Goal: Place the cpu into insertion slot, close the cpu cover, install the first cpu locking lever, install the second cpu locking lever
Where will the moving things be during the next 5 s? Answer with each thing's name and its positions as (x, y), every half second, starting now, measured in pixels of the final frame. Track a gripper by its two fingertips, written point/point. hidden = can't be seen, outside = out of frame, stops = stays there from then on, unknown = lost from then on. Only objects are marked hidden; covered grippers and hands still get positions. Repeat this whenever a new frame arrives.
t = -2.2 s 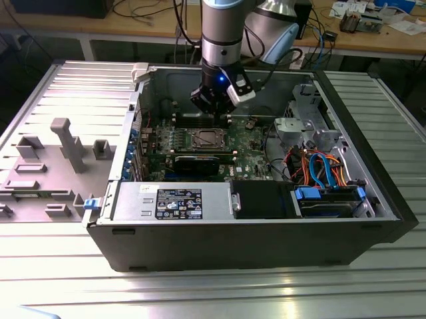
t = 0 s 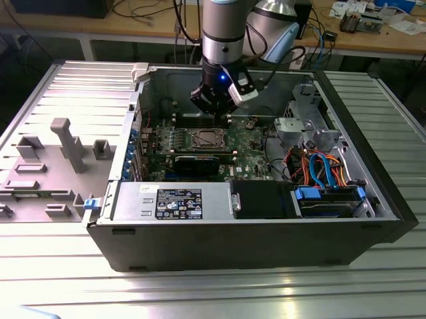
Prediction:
gripper: (217, 124)/(216, 124) (217, 124)/(217, 124) (217, 122)/(217, 122) (218, 118)/(217, 118) (218, 119)/(217, 119) (218, 121)/(217, 121) (218, 123)/(218, 123) (218, 127)/(218, 127) (218, 129)/(217, 129) (216, 132)/(215, 132) (213, 138)/(213, 138)

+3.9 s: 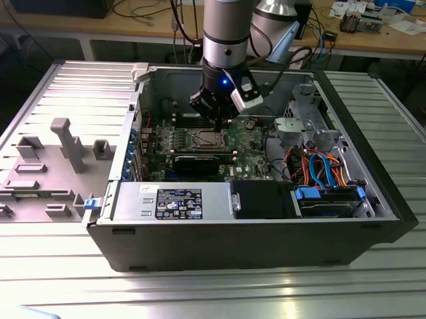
gripper: (218, 130)/(218, 130) (216, 130)/(216, 130) (214, 137)/(213, 137) (210, 139)/(209, 139) (205, 142)/(204, 142) (202, 144)/(202, 144) stops

